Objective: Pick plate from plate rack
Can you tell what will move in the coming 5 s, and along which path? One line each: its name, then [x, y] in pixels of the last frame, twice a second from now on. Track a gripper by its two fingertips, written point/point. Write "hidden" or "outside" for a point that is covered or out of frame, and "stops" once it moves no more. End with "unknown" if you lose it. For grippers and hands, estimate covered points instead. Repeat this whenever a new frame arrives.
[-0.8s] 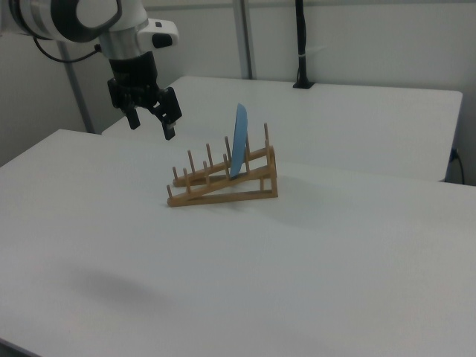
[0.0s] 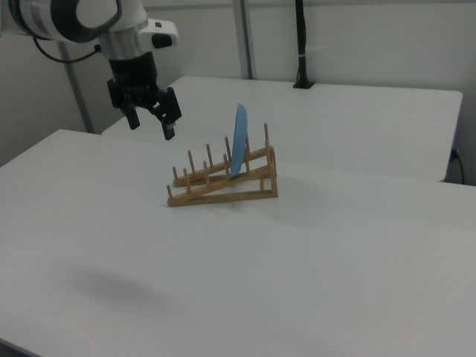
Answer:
blue plate: [239, 141] [239, 141] [239, 141] [239, 141] [239, 140] [238, 140] [237, 139] [235, 136] [229, 122] [194, 154] [178, 199]
gripper: [170, 137]/[138, 128] [170, 138]/[138, 128] [174, 139]/[139, 133] [217, 125]/[186, 117] [247, 117]/[218, 109] [250, 127]/[228, 122] [245, 135]/[234, 133] [244, 135]/[240, 134] [248, 108]/[245, 108] [217, 135]/[215, 135] [208, 195]/[204, 194]

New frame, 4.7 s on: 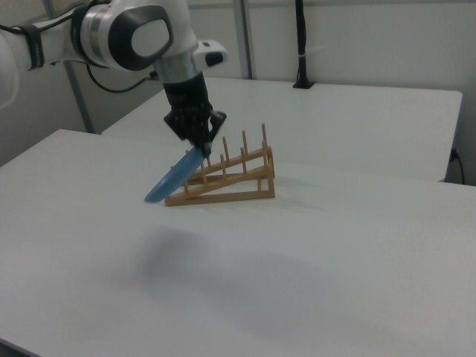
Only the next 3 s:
blue plate: [177, 173] [178, 213] [180, 253] [181, 268] stops
gripper: [209, 154]/[206, 153] [208, 221]/[204, 221] [220, 253]/[217, 252] [229, 255]/[213, 251] [226, 193]/[193, 181] [169, 147]/[141, 133] [159, 141]/[130, 129]

